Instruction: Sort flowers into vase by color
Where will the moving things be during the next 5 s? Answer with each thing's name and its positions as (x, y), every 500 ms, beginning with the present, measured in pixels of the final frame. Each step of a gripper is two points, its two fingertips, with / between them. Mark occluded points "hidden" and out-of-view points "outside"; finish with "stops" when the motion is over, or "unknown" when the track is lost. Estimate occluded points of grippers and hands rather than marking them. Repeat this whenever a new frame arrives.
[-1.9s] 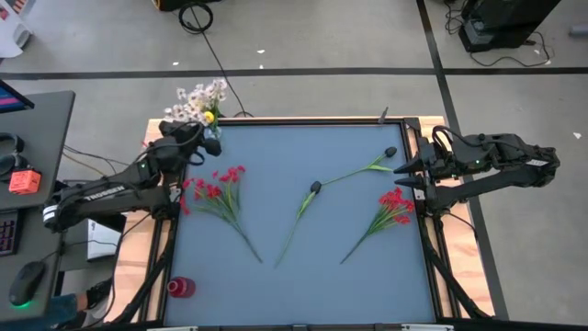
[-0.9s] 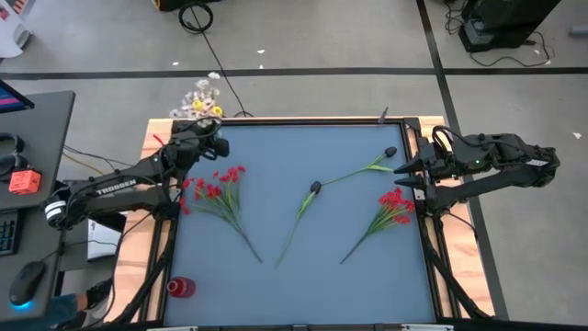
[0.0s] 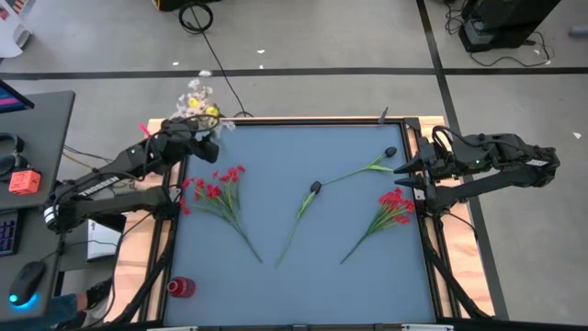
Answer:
robot's left gripper: (199, 126)/(212, 133) (195, 130)/(211, 141) (186, 161)/(201, 168) (212, 183)/(227, 187) (214, 215)/(230, 218) (220, 229)/(237, 229) (231, 232)/(246, 235) (249, 230)/(258, 241) (255, 229)/(260, 243) (255, 229)/(260, 243) (256, 223)/(263, 235)
robot's right gripper: (395, 184)/(394, 175) (395, 184)/(394, 175) (395, 184)/(394, 175) (395, 184)/(394, 175) (390, 167)/(390, 155) (380, 164)/(379, 158) (341, 194)/(344, 190) (350, 246)/(356, 241) (375, 233)/(371, 224) stops

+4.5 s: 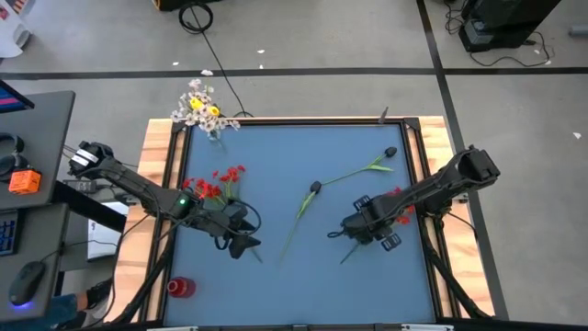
red flower bunch: (384, 218) (381, 222) (361, 233) (337, 242) (312, 246) (308, 243) (306, 242) (302, 240) (298, 238) (276, 216) (243, 180)
robot's left gripper: (255, 229)/(260, 243) (256, 223)/(263, 235) (256, 222)/(262, 236) (264, 218)/(264, 238) (270, 209)/(266, 229) (282, 211)/(278, 230) (288, 211)/(286, 219) (285, 215)/(285, 215) (279, 223)/(279, 224) (269, 212)/(269, 212) (255, 189)/(255, 189)
robot's right gripper: (377, 234)/(372, 226) (375, 234)/(371, 228) (354, 237)/(354, 237) (318, 235)/(319, 234) (301, 233)/(301, 234) (294, 230)/(295, 231) (291, 227)/(293, 229) (287, 220)/(290, 224) (305, 213)/(307, 216) (345, 169)/(339, 168) (341, 172)/(339, 168)

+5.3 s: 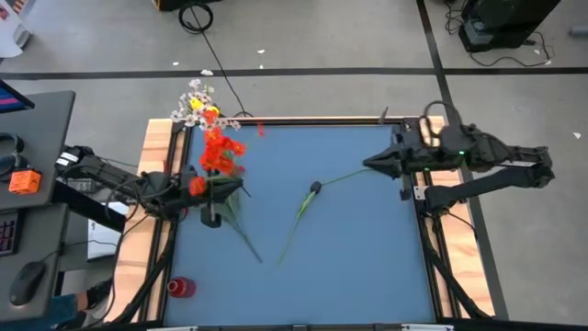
red flower bunch: (223, 159) (222, 158) (221, 158) (226, 168) (223, 193) (203, 222) (176, 250) (149, 277) (141, 286) (164, 273) (168, 284)
robot's left gripper: (242, 182)/(242, 182) (239, 180)/(239, 180) (240, 181)/(240, 181) (239, 184)/(239, 184) (238, 202)/(238, 202) (201, 256)/(201, 256) (152, 299)/(151, 299) (157, 289)/(157, 289) (163, 287)/(162, 287) (170, 283)/(167, 285) (170, 283)/(162, 287)

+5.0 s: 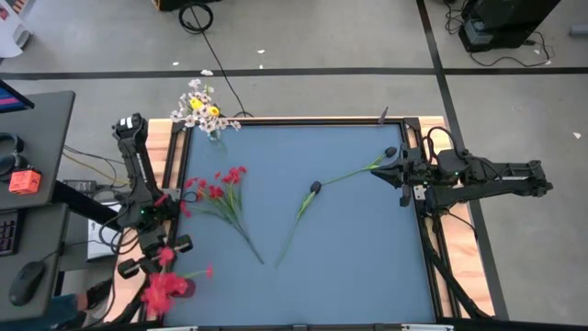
robot's left gripper: (170, 283)/(162, 287) (163, 285)/(154, 289) (162, 277)/(154, 283) (180, 232)/(174, 239) (217, 201)/(216, 208) (249, 179)/(250, 185) (264, 167)/(267, 172) (262, 159)/(265, 163) (259, 151)/(263, 155) (257, 143)/(260, 147) (256, 140)/(260, 144)
robot's right gripper: (371, 172)/(371, 171) (371, 172)/(371, 171) (371, 172)/(371, 171) (371, 172)/(371, 171) (371, 172)/(371, 171) (371, 172)/(371, 171) (374, 157)/(374, 157) (354, 154)/(354, 154) (357, 175)/(362, 178) (360, 167)/(365, 173) (362, 168)/(366, 175)

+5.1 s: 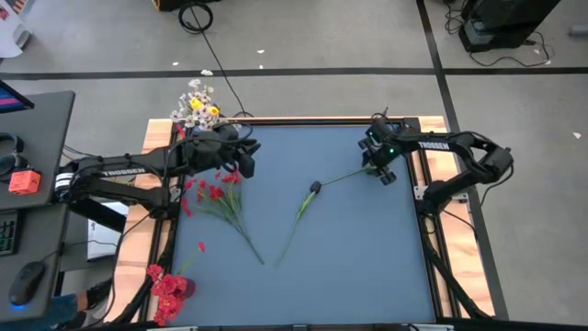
black tulip: (367, 166) (367, 170) (362, 159) (339, 141) (302, 136) (275, 148) (265, 150) (255, 153) (251, 149) (246, 146) (244, 144)
robot's left gripper: (256, 140)/(260, 144) (256, 140)/(260, 144) (258, 142)/(261, 146) (260, 149)/(266, 157) (257, 146)/(263, 154) (258, 159)/(261, 170) (257, 160)/(259, 167) (257, 161)/(257, 162) (252, 156)/(252, 156) (247, 153)/(247, 153) (247, 153)/(247, 153)
robot's right gripper: (363, 169)/(367, 176) (366, 173)/(366, 173) (363, 161)/(363, 161) (331, 139)/(331, 139) (301, 142)/(302, 141) (263, 156)/(263, 156) (254, 159)/(253, 159) (255, 158)/(254, 156) (270, 142)/(270, 137) (308, 130)/(309, 125) (345, 142)/(346, 139)

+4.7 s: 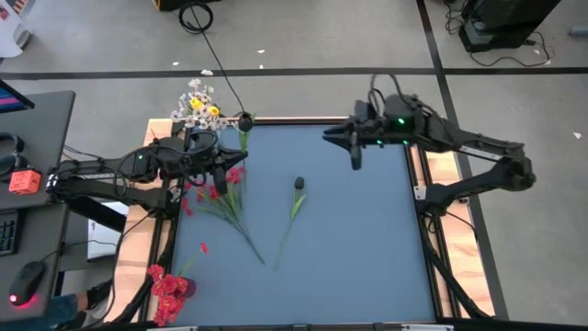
black tulip: (244, 144) (244, 144) (244, 144) (244, 149) (244, 153) (245, 158) (247, 168) (250, 177) (251, 184) (248, 184) (245, 198)
robot's left gripper: (247, 153)/(247, 153) (247, 153)/(247, 153) (247, 153)/(247, 153) (246, 150)/(246, 150) (245, 155)/(245, 155) (248, 165)/(248, 165) (247, 171)/(247, 171) (252, 184)/(252, 184) (253, 190)/(253, 190) (252, 186)/(252, 186) (251, 206)/(251, 206)
robot's right gripper: (324, 137)/(325, 133) (351, 148)/(352, 144) (362, 153)/(363, 150) (366, 153)/(367, 149) (372, 155)/(373, 152) (372, 155)/(373, 152) (371, 164)/(371, 161) stops

